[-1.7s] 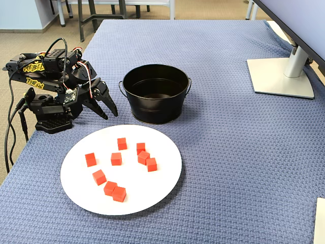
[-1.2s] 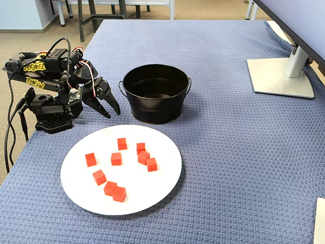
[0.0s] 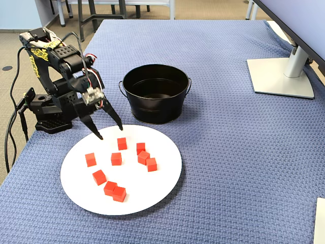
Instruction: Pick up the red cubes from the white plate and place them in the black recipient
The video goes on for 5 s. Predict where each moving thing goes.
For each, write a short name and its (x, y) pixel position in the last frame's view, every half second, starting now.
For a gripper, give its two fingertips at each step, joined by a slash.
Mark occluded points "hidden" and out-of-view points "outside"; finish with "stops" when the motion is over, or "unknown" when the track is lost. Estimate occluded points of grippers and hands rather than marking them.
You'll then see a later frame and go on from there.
red cube: (122, 144) (122, 144) (121, 144) (119, 131) (130, 107) (160, 94) (156, 94) (152, 94) stops
red cube: (90, 160) (90, 160) (91, 159) (92, 159) (92, 159) (92, 159) (91, 159) (91, 160) (90, 160) (90, 160) (114, 111)
gripper: (104, 140)/(116, 135) (116, 143)/(127, 138) (118, 147)/(128, 144) (120, 149)/(122, 148) (120, 92)/(121, 91) (143, 70)/(156, 61) (109, 123)/(121, 119) (88, 154)/(102, 149) (84, 165)/(98, 161) (86, 165)/(93, 164) (106, 124)/(107, 123)

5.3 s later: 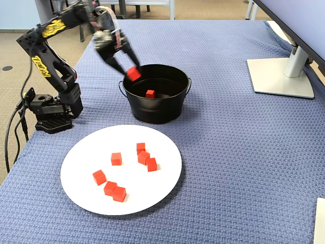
red cube: (134, 74) (162, 93) (162, 95) (162, 95) (162, 95) (162, 95) (163, 96) (168, 97) stops
red cube: (116, 159) (116, 159) (116, 159) (116, 159) (117, 159) (115, 130) (142, 103) (155, 97) stops
gripper: (132, 81)/(134, 80) (124, 102)/(141, 93) (106, 155)/(123, 151) (109, 164)/(122, 163) (110, 166)/(119, 165) (113, 154)/(115, 154) (137, 86)/(145, 81) (116, 116)/(129, 109) (96, 159)/(113, 158) (88, 178)/(104, 170) (92, 189)/(105, 182)

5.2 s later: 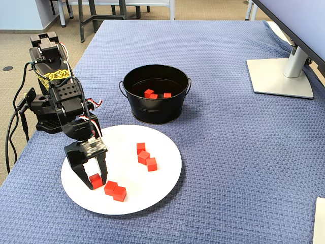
red cube: (96, 181) (119, 122) (139, 78) hidden hidden hidden hidden hidden hidden hidden hidden
red cube: (141, 148) (141, 148) (141, 148) (141, 148) (141, 148) (141, 148) (139, 147) (143, 138) (154, 116) (165, 94) (165, 94)
gripper: (94, 190)/(96, 189) (112, 126)/(114, 125) (139, 76)/(154, 66) (114, 138)/(128, 133) (124, 151)/(137, 148) (137, 148)/(148, 145) (136, 152)/(144, 150) (131, 134)/(132, 134) (144, 77)/(151, 71) (128, 105)/(143, 96) (118, 143)/(132, 136)

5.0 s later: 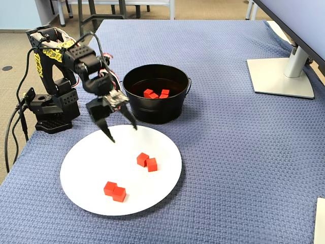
red cube: (143, 160) (143, 160) (143, 160) (142, 160) (142, 147) (148, 84) hidden hidden hidden hidden hidden
red cube: (152, 165) (152, 165) (152, 165) (152, 165) (152, 165) (152, 165) (152, 165) (152, 165) (151, 164) (147, 160) (142, 155)
gripper: (119, 142)/(133, 135) (121, 153)/(132, 145) (126, 164)/(135, 157) (139, 169)/(147, 162) (141, 160)/(142, 159) (145, 91)/(146, 89) (144, 111)/(157, 101) (140, 162)/(152, 154) (145, 170)/(156, 163) (148, 174)/(157, 169) (147, 171)/(149, 170)

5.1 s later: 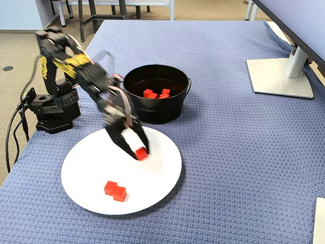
red cube: (141, 154) (143, 85) (164, 93) (173, 97) stops
red cube: (110, 189) (110, 189) (110, 189) (110, 189) (110, 189) (110, 189) (108, 181) (122, 135) hidden hidden hidden
gripper: (144, 163)/(146, 162) (144, 93)/(145, 92) (141, 98)/(155, 84) (104, 162)/(120, 155) (101, 183)/(114, 175) (99, 199)/(112, 190) (101, 205)/(103, 204) (121, 144)/(122, 143) (153, 85)/(156, 83) (136, 114)/(151, 101) (117, 172)/(133, 164)

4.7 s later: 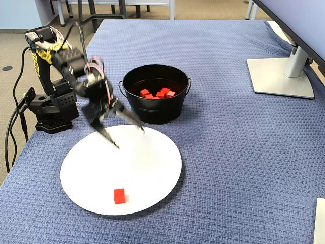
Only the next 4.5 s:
red cube: (119, 196) (119, 196) (119, 196) (120, 188) (124, 146) (145, 118) (167, 98) hidden hidden hidden
gripper: (124, 145)/(141, 135) (113, 184)/(129, 177) (112, 197)/(126, 193) (113, 201)/(118, 200) (114, 170)/(115, 169) (155, 91)/(156, 90) (143, 76)/(154, 62) (121, 112)/(124, 110) (119, 108)/(121, 107) (114, 117)/(114, 117)

